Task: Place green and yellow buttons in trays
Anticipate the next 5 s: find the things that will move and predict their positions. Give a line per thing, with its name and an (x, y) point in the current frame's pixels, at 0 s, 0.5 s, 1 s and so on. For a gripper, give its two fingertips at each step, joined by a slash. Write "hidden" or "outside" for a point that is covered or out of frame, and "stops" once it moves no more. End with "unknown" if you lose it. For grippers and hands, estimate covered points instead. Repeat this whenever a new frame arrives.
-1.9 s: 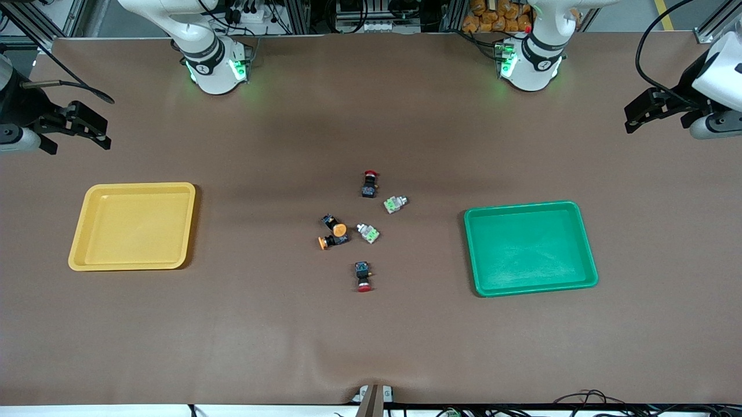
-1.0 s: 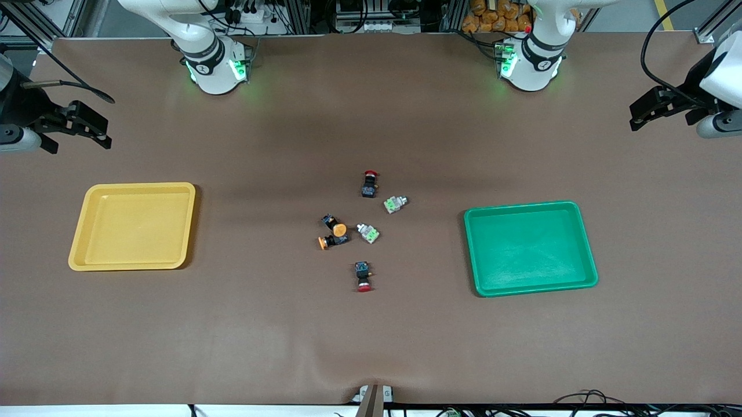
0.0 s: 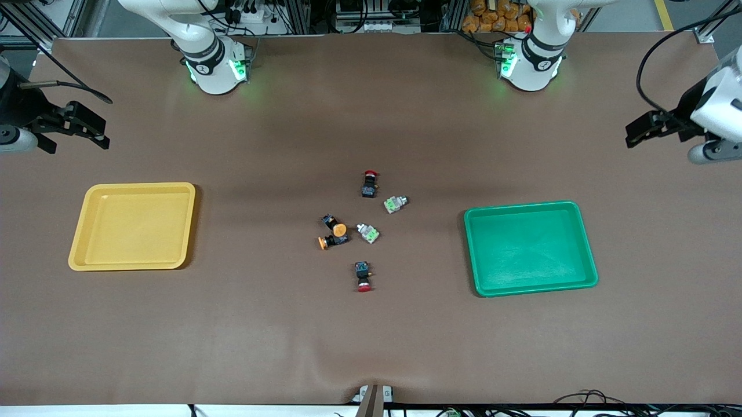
robot's left gripper: (630, 145)/(678, 138) (608, 169)/(652, 164) (585, 186)/(628, 183) (559, 201)/(599, 197) (536, 205)/(575, 202) (500, 202)/(538, 198) (478, 201)/(514, 196) (445, 205)/(478, 196) (399, 207)/(426, 195) (388, 216)/(414, 203) (383, 216)/(408, 202)
robot's right gripper: (58, 149)/(107, 145) (58, 150)/(107, 145) (58, 153)/(106, 149) (58, 153)/(106, 149) (58, 153)/(106, 149) (64, 159)/(111, 155) (91, 181)/(133, 177) (89, 185)/(131, 182) (108, 185)/(147, 182) (160, 203)/(199, 199) (212, 215)/(250, 213)

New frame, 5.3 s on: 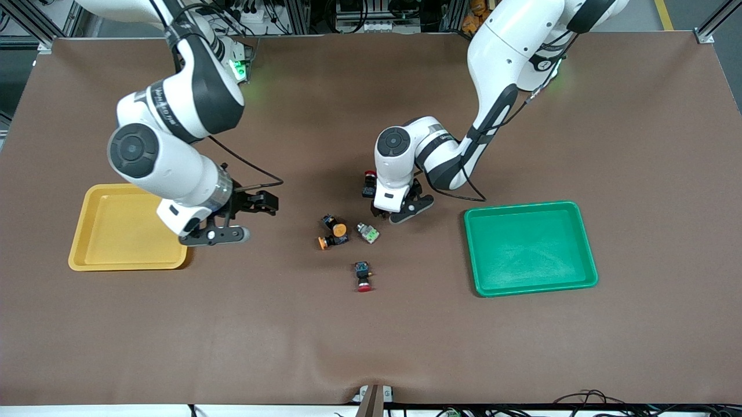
yellow-capped black button: (334, 226) (334, 226) (334, 226) (334, 226) (334, 226) (334, 226) (334, 226) (334, 226) (334, 226) (303, 226) (272, 227)
robot's left gripper: (384, 215)/(409, 201) (388, 209)/(406, 200) (420, 221)/(440, 212) (463, 240)/(484, 232) (490, 246)/(512, 239) (509, 247)/(530, 240) (505, 247)/(526, 241) (503, 249)/(526, 241) (483, 243)/(513, 234) (420, 224)/(448, 210) (371, 225)/(395, 207)
robot's right gripper: (234, 215)/(272, 211) (248, 214)/(285, 210) (275, 220)/(311, 215) (300, 215)/(333, 207) (315, 221)/(346, 211) (309, 221)/(339, 211) (310, 228)/(339, 218) (320, 224)/(342, 216) (323, 224)/(340, 217) (322, 224)/(332, 221) (282, 222)/(293, 219)

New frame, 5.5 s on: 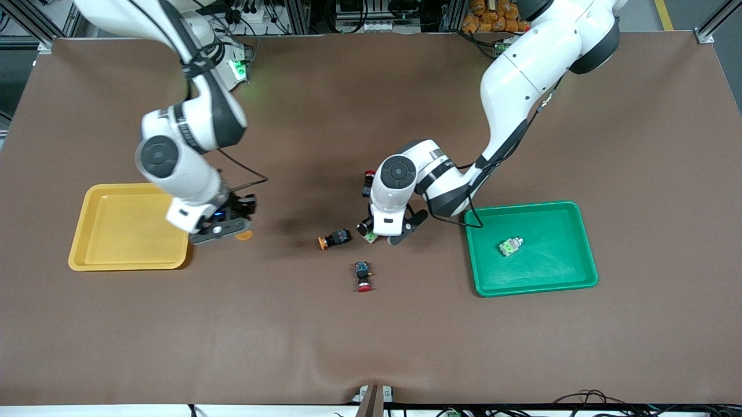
green and white button: (368, 233) hidden hidden hidden hidden (497, 244) (552, 243) (541, 247) stops
yellow-capped black button: (241, 227) (200, 222) (159, 216) (124, 213) stops
robot's left gripper: (368, 230)/(390, 211) (363, 235)/(383, 215) (364, 237)/(381, 221) (376, 239)/(385, 230) (430, 250)/(442, 241) (512, 260)/(524, 251) (546, 251)/(558, 243) (540, 255)/(558, 244) (572, 261)/(607, 244) (636, 225)/(691, 220) (660, 213)/(716, 214)
robot's right gripper: (234, 221)/(246, 217) (176, 221)/(188, 219) (139, 211)/(151, 210) (119, 205)/(130, 205) (116, 209)/(126, 208) (110, 211)/(132, 208) (104, 212)/(132, 208) (115, 219)/(143, 213) (142, 221)/(172, 218) (189, 215)/(221, 219) (248, 213)/(278, 225)

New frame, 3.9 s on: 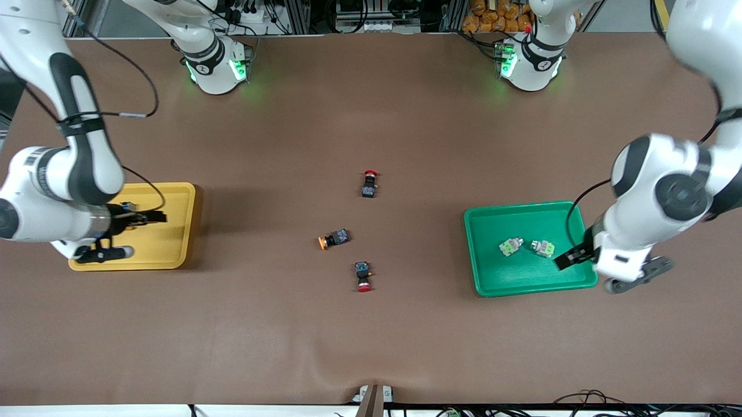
yellow-capped black button: (334, 240) (334, 240) (334, 240) (334, 240) (334, 240) (334, 239) (334, 237) (320, 238) (281, 235) (238, 230) (197, 225)
robot's left gripper: (564, 265)/(596, 248) (633, 226)/(686, 219) (655, 215)/(712, 217) (642, 187)/(698, 188) (635, 158)/(685, 153) (619, 153)/(664, 144) (611, 148)/(657, 139) (613, 146)/(659, 136) stops
robot's right gripper: (135, 222)/(165, 218) (183, 216)/(215, 219) (238, 212)/(269, 223) (296, 218)/(321, 235) (314, 223)/(334, 244) (318, 229)/(338, 250) (327, 236)/(335, 245) (310, 239)/(317, 247) (274, 237)/(284, 243) (229, 238)/(240, 241) (191, 231)/(203, 233)

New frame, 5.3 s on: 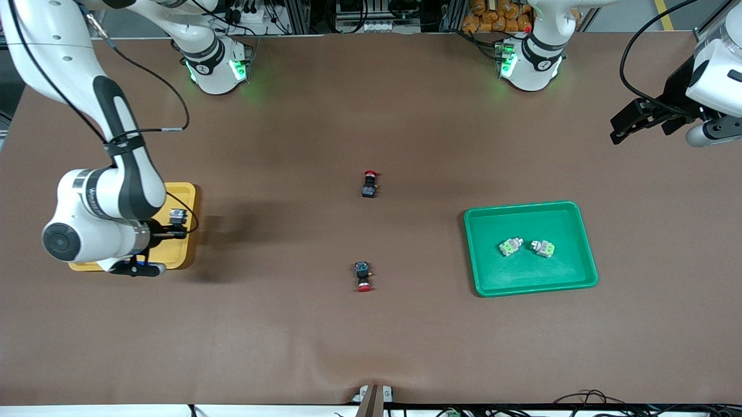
yellow-capped black button: (177, 222) (160, 221) (162, 219) stops
robot's right gripper: (173, 229)/(184, 230) (156, 228)/(167, 228) (159, 225)/(168, 225) (159, 225)/(170, 225) (149, 229)/(174, 228) (126, 245)/(159, 240) (85, 256)/(125, 248) (76, 222)/(122, 208) (68, 168)/(118, 158) (73, 158)/(121, 153) (62, 157)/(110, 154)

